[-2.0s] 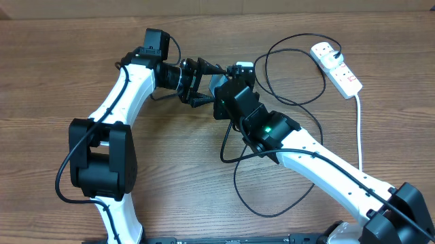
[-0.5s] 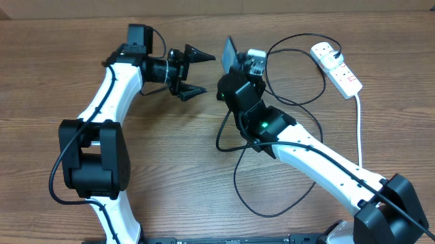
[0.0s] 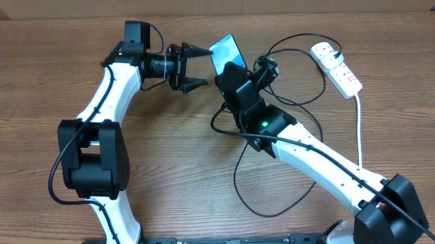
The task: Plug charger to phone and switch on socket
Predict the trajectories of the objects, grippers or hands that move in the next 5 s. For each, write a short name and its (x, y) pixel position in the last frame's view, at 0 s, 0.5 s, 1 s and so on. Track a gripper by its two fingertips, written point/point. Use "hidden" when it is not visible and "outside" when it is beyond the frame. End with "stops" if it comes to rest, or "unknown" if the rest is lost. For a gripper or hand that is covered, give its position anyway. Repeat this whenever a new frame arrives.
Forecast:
blue-screen smartphone: (230, 64) (218, 73) (217, 77) (218, 77) (216, 77) (204, 84) (191, 91) (193, 92) (193, 91) (189, 88) (184, 84)
robot's left gripper: (209, 79)/(212, 55) (210, 73)/(211, 54) (210, 71)/(211, 57) (210, 66)/(210, 62) (210, 64)/(210, 64) (190, 67)/(190, 66) (192, 86)/(192, 86) (185, 80)/(185, 80) (200, 86)/(200, 86) (201, 80)/(201, 80) (181, 76)/(181, 76)
robot's right gripper: (231, 68)/(231, 68) (219, 76)/(219, 76) (219, 80)/(219, 80) (219, 77)/(219, 77) (219, 67)/(218, 85) (218, 59)/(237, 79) (250, 73)/(279, 84) (264, 82)/(291, 95) (260, 84)/(286, 97) (253, 93)/(274, 103) (266, 110)/(279, 116)

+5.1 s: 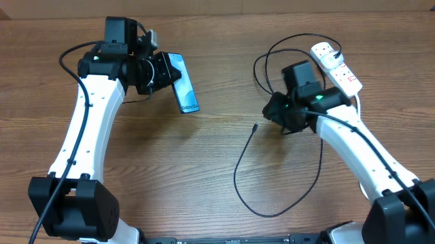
blue-screen smartphone: (183, 83) (181, 83) (180, 84) (179, 85) (179, 85) (179, 85) (186, 83) (199, 69) (198, 61) stops
black charger cable: (288, 115) (288, 115) (288, 115) (288, 115) (288, 115) (288, 115) (285, 114) (285, 112) (284, 111) (282, 109) (279, 108)
robot's left gripper: (177, 76)/(177, 76) (174, 76)/(174, 76) (174, 77)/(174, 77) (174, 78)/(174, 78) (174, 78)/(174, 78) (174, 78)/(174, 78) (179, 77)/(179, 77) (199, 60)/(199, 60) (192, 52)/(192, 52) stops
robot's right gripper: (266, 113)/(279, 119) (259, 130)/(272, 135) (254, 125)/(265, 130) (251, 130)/(258, 134) (254, 130)/(257, 132) (254, 131)/(255, 132) (242, 127)/(242, 127) (230, 120)/(230, 120) (224, 122)/(224, 122) (215, 112)/(215, 112) (205, 111)/(205, 111)

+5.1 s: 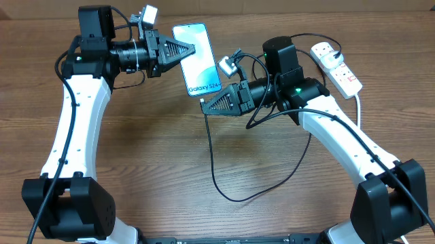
robot's right gripper: (205, 111)/(205, 111) (212, 103)/(212, 103) (210, 104)/(210, 104) stops

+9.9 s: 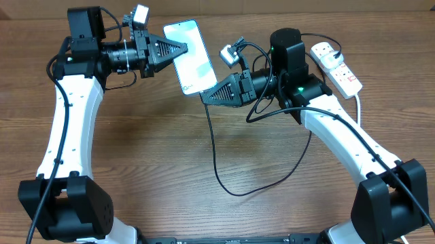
blue-screen smartphone: (190, 58) (190, 57) (190, 56) (189, 55) (189, 54) (192, 56) (192, 59) (190, 63) (201, 72) (211, 82) (214, 92)
black charger cable: (279, 105) (279, 105) (279, 104) (279, 104) (279, 104) (279, 105) (279, 106) (279, 107) (278, 110) (278, 113) (279, 116)
robot's left gripper: (186, 51)/(186, 51) (186, 51)/(186, 51) (186, 51)/(186, 51) (186, 51)/(186, 50) (186, 50)/(186, 50) (187, 52)/(187, 52) (185, 51)/(185, 51) (182, 63)/(182, 63) (193, 64)/(193, 64) (210, 78)/(210, 78) (213, 89)/(213, 89)
robot's right gripper: (205, 99)/(205, 99) (204, 98)/(204, 98) (204, 97)/(204, 97) (204, 95)/(204, 96) (204, 95)/(204, 95) (202, 90)/(203, 91) (208, 80)/(213, 85) (244, 68)/(255, 83) (250, 76)/(266, 90) (250, 79)/(267, 92) (251, 80)/(268, 92)

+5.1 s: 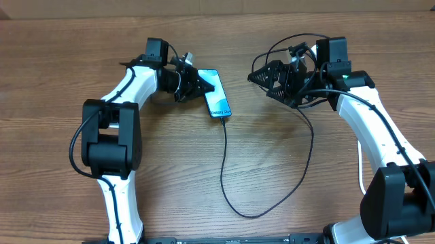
blue-screen smartphone: (214, 94) (216, 102) (216, 102) (214, 103) stops
robot's left gripper: (213, 90)/(213, 90) (215, 98)/(215, 98) (214, 99)/(214, 99) (211, 101)/(213, 99) (206, 104)/(209, 100) (198, 103)/(202, 99) (188, 107)/(191, 103) (157, 73)/(160, 70) (138, 34)/(146, 31) (124, 78)/(166, 77) (128, 127)/(167, 121)
robot's right gripper: (251, 80)/(268, 92) (251, 80)/(268, 92) (251, 80)/(268, 92) (251, 80)/(268, 92) (251, 80)/(268, 92) (251, 80)/(268, 92) (255, 86)/(276, 99) (267, 86)/(291, 99) (269, 88)/(295, 101) stops

